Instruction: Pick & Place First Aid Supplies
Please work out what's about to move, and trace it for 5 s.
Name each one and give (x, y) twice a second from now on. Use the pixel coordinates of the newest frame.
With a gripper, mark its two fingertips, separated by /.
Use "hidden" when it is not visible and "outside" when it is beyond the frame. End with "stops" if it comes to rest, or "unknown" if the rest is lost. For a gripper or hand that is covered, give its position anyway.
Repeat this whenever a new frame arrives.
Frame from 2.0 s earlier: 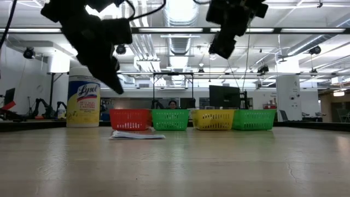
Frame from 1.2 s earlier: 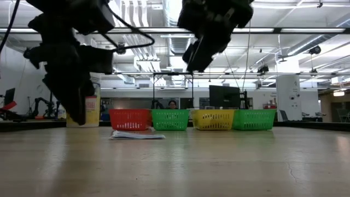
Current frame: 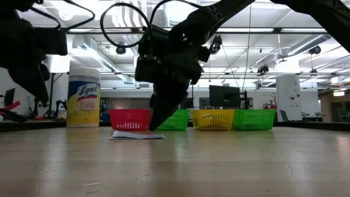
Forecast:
blue face mask: (137, 134) (166, 135) (179, 137) (180, 137) (180, 137) (180, 137) (181, 136) (182, 134) (180, 133) (181, 135) (183, 137)
blue face mask: (137, 137) (167, 137) (182, 140) (182, 140) (182, 140) (182, 140) (183, 139) (184, 138) stops
robot's left gripper: (42, 101)/(40, 96) (50, 93)/(48, 88) (57, 89)/(55, 83) (61, 86)/(60, 80) (64, 85)/(62, 78) (64, 84)/(63, 78) (64, 85)/(63, 78) (66, 84)/(66, 78) stops
robot's right gripper: (152, 124)/(151, 126) (187, 135)/(186, 137) (200, 130)/(197, 131) (172, 102)/(168, 105) (164, 119)/(156, 120) (166, 135)/(159, 136) (165, 138)/(161, 138) (165, 141)/(165, 141) (167, 127)/(167, 127) (163, 96)/(163, 96) (165, 101)/(162, 103)

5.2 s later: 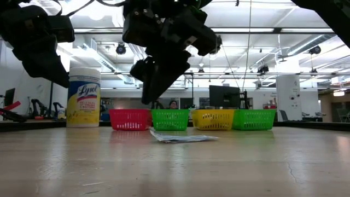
blue face mask: (183, 137) (183, 137) (183, 137) (181, 135) (178, 132) (175, 129) (172, 127) (176, 114) (199, 99) (221, 93) (229, 89)
robot's right gripper: (154, 97)/(148, 100) (159, 121)/(150, 122) (163, 135)/(155, 134) (162, 141)/(157, 140) (161, 143)/(161, 143) (153, 131)/(153, 131) (149, 113)/(149, 113) (158, 107)/(158, 107) (177, 85)/(177, 85) (209, 91)/(209, 91) (218, 85)/(218, 85)

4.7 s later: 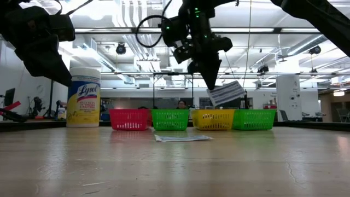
blue face mask: (225, 93) (232, 86) (244, 87) (246, 104) (247, 110) hidden hidden hidden hidden hidden hidden
robot's right gripper: (212, 89)/(212, 89) (222, 83)/(222, 83) (237, 81)/(237, 81) (242, 95)/(242, 95) (245, 105)/(245, 105) (245, 105)/(246, 105) (235, 80)/(236, 85) (227, 59)/(222, 62) (204, 65)/(197, 70) (204, 117)/(193, 121) (208, 153)/(200, 151)

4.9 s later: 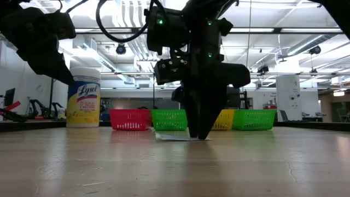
blue face mask: (182, 136) (186, 126) (209, 63) hidden hidden (243, 60) (252, 85) (250, 101) (247, 111) hidden hidden
robot's left gripper: (71, 82)/(70, 77) (71, 82)/(69, 77) (71, 82)/(69, 78) (71, 82)/(69, 77) (71, 82)/(69, 77) (72, 82)/(71, 77) (74, 81)/(73, 76) (74, 81)/(73, 76) (74, 81)/(73, 76) (73, 81)/(74, 76) (78, 69)/(76, 62)
robot's right gripper: (206, 146)/(197, 144) (207, 155)/(204, 154) (216, 77)/(216, 77) outside outside (240, 62)/(240, 62) (257, 89)/(257, 89) (251, 102)/(251, 102) (248, 111)/(248, 111) (248, 111)/(249, 111) (256, 108)/(259, 108)

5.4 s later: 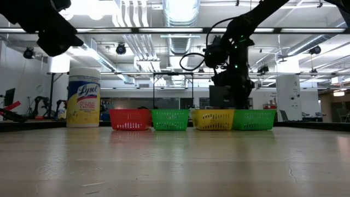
robot's left gripper: (81, 42)/(76, 33) (75, 37)/(68, 26) (66, 12)/outside (62, 8)/outside (85, 18)/(77, 9) (88, 34)/(83, 28) (83, 52)/(79, 46) (85, 59)/(82, 54) stops
robot's right gripper: (240, 111)/(242, 111) (244, 119)/(245, 118) (243, 83)/(244, 84) (253, 27)/(253, 30) (272, 39)/(271, 42) (280, 48)/(280, 52) (270, 71)/(271, 73) (268, 64)/(268, 67) (265, 67)/(266, 69) (266, 69)/(266, 71) (267, 64)/(267, 66)

